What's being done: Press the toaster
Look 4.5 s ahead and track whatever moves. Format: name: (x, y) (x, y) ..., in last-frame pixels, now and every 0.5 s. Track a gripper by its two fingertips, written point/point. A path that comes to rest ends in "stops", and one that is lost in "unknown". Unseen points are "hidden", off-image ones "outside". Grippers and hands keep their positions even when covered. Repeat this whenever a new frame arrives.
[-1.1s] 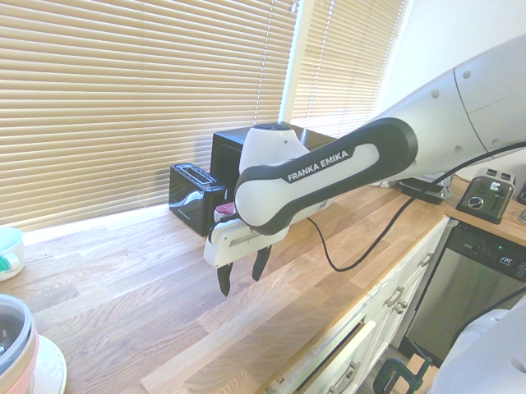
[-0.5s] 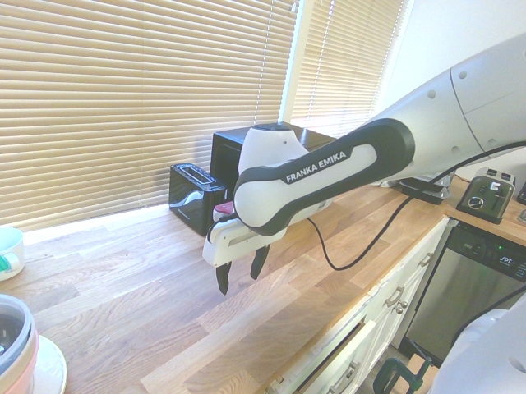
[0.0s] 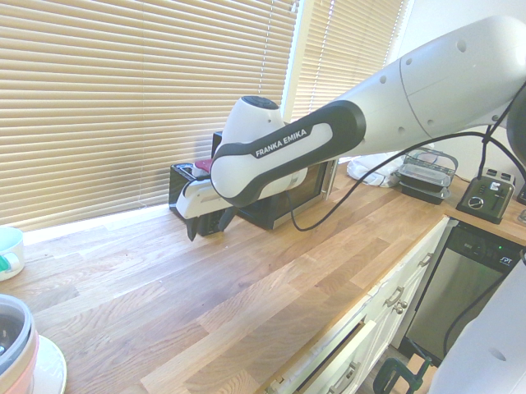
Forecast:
robot gripper: (192, 240)/(220, 231) (190, 203)/(221, 197) (195, 190)/(223, 186) (199, 188)/(224, 184) (204, 188)/(224, 184) (207, 187)/(221, 185) (210, 186)/(215, 185) (213, 188)/(216, 187) (215, 191)/(218, 190) (218, 195)/(220, 194)

